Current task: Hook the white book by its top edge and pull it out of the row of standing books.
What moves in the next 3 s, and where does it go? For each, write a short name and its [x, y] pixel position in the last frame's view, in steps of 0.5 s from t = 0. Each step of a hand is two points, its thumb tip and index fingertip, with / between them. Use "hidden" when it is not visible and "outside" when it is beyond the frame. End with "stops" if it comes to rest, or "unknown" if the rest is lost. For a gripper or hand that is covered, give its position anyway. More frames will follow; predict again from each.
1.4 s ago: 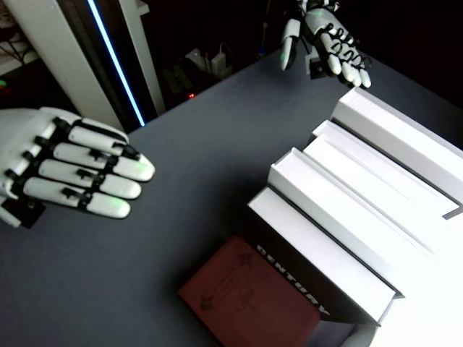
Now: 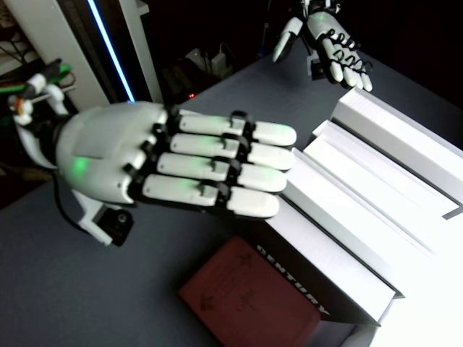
white book with dark cover panel: [343, 226] [327, 207] [311, 189] [295, 171] [267, 175] [254, 191] [250, 185]
left robot hand: [207, 124]/[293, 136] [197, 113]/[272, 126] [188, 101]/[251, 117] [178, 90]/[230, 107] [151, 94]/[199, 117] [134, 102]/[176, 122] [116, 113]/[160, 121]
right robot hand: [276, 60]/[339, 79] [280, 60]/[341, 77] [284, 60]/[344, 75] [289, 61]/[347, 74] [291, 62]/[351, 72] [294, 60]/[354, 71] [294, 61]/[356, 70]

